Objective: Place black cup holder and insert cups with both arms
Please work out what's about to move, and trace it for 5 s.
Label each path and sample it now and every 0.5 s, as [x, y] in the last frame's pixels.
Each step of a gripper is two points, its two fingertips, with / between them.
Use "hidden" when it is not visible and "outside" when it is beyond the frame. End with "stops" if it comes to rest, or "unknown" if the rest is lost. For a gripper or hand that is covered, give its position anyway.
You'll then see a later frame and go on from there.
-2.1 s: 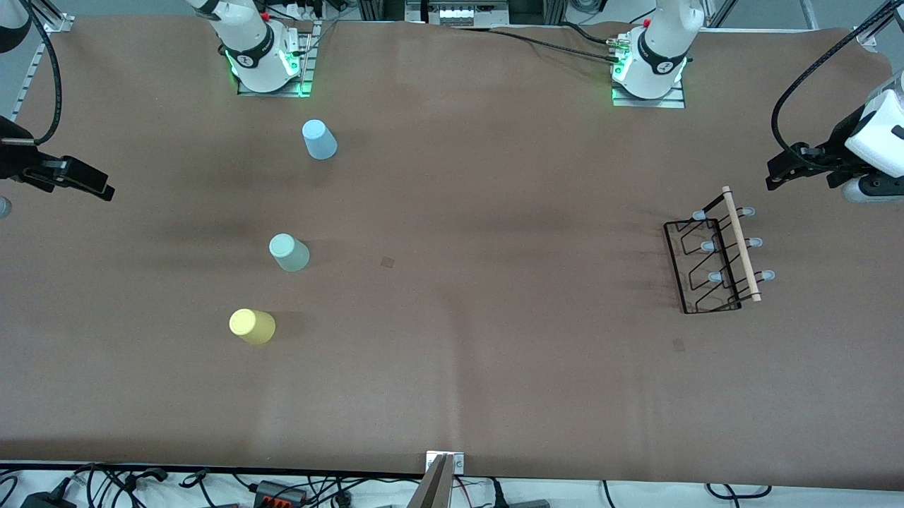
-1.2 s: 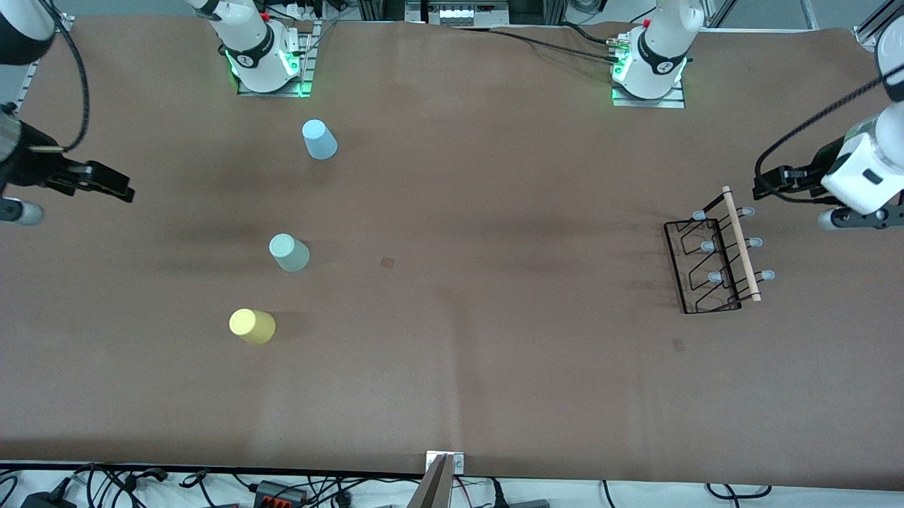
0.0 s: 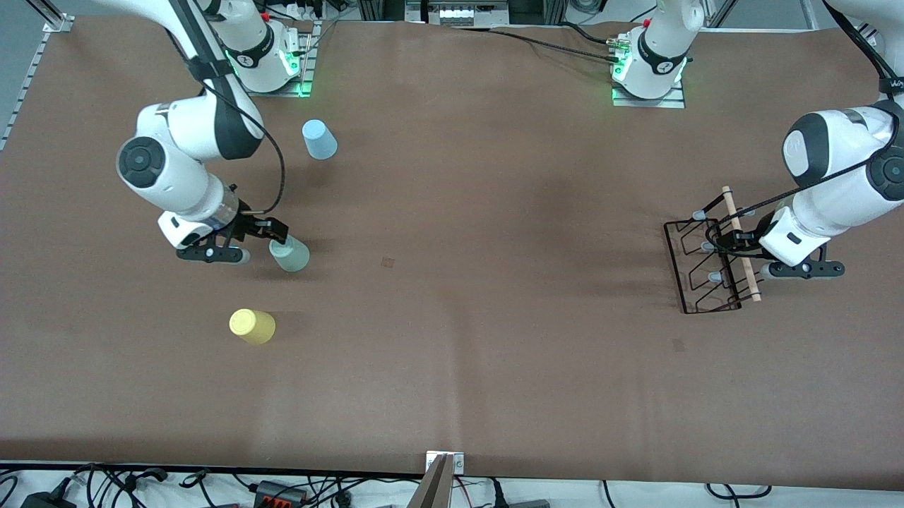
black wire cup holder with wooden handle: [713, 257] [714, 257] [708, 252] [637, 233] [512, 219] [466, 214] stops
pale green cup: [290, 253] [290, 253] [290, 253] [290, 253] [290, 253] [291, 256] [285, 254] [277, 250] [282, 244] [333, 201] [409, 164]
robot's left gripper: [721, 253]/[762, 252] [729, 247]/[742, 247] [737, 248]/[744, 248] [650, 224]/[658, 226] [499, 203]/[506, 204] [463, 196]/[470, 196] [461, 198]/[468, 199] [459, 201]/[466, 202] [465, 204]/[501, 205] [621, 220]/[672, 220] [746, 212]/[802, 212]
robot's right gripper: [243, 239]/[281, 241] [258, 251]/[295, 252] [265, 249]/[301, 250] [267, 248]/[303, 249] [268, 249]/[303, 250] [274, 252]/[299, 253] [265, 252]/[291, 252] [256, 244]/[284, 243] [257, 241]/[285, 240] [316, 191]/[344, 196] [402, 146]/[428, 155]

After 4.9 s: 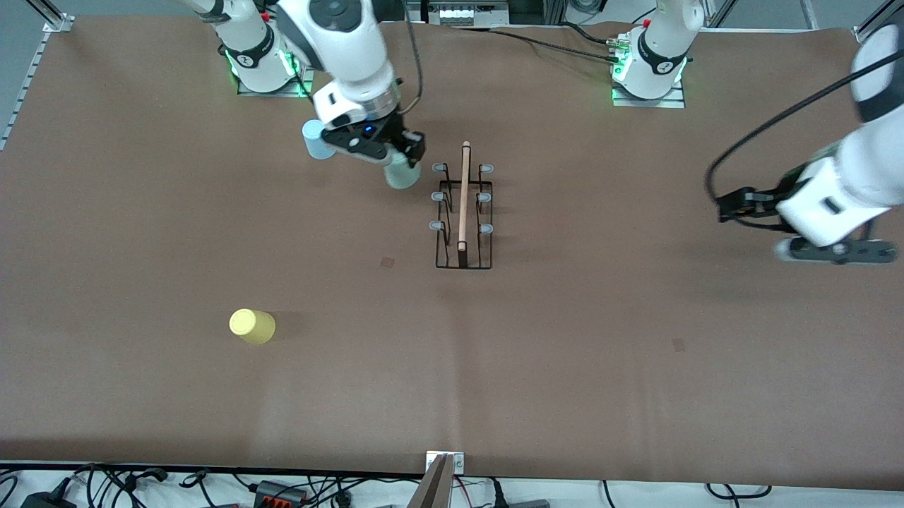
pale green cup: [400, 168] [439, 151] [443, 154] [444, 157] [442, 160] [442, 162] [443, 173] [440, 181] stops
robot's left gripper: [722, 216]/[778, 218] [761, 189]/[819, 193] [756, 178]/[814, 181] [756, 179]/[814, 183] [758, 179]/[817, 183] [757, 177]/[815, 182] stops
robot's right gripper: [384, 156]/[411, 165] [427, 134]/[453, 144] [430, 141]/[456, 150] [431, 143]/[457, 152] [430, 147]/[455, 156] [429, 148]/[454, 157] [427, 151]/[454, 160] [402, 166]/[440, 177] [272, 236]/[315, 236] [213, 290]/[255, 277] [207, 330]/[247, 315]

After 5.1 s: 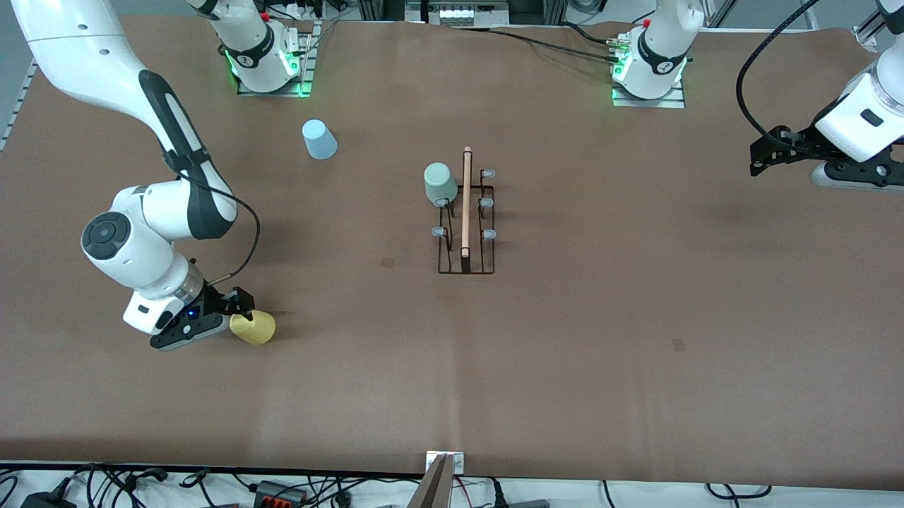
yellow cup: [253, 326] [254, 327] [253, 328] [300, 299] [385, 247] [431, 224] [435, 230] [435, 237] [441, 238] stops
robot's right gripper: [208, 334]/[248, 319] [223, 338]/[262, 323] [233, 337]/[260, 327] [244, 321]/[273, 313] [353, 245]/[383, 249] [411, 215]/[439, 221] [415, 227]/[443, 232] [414, 228]/[452, 235] [327, 236]/[372, 245] [108, 211]/[158, 222] [62, 176]/[111, 190]

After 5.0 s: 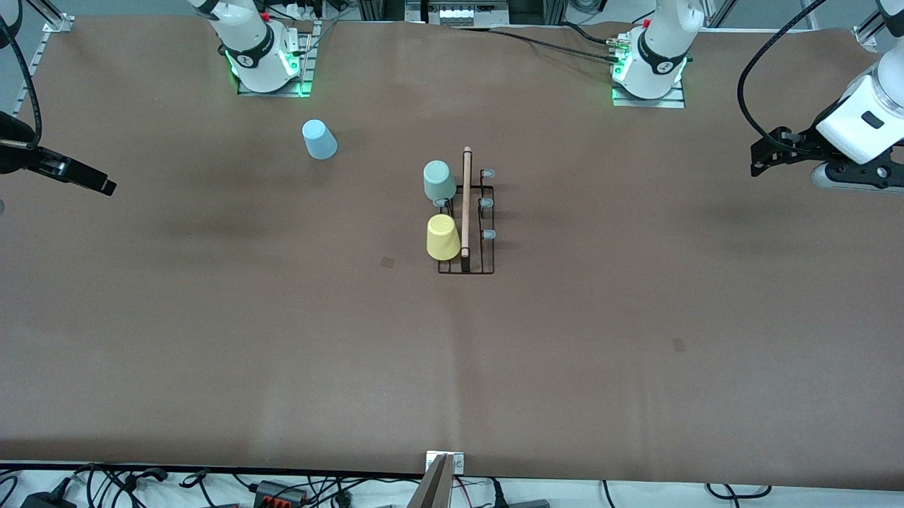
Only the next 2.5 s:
robot's right gripper: [62, 174]/[111, 190] [46, 182]/[98, 189] stops

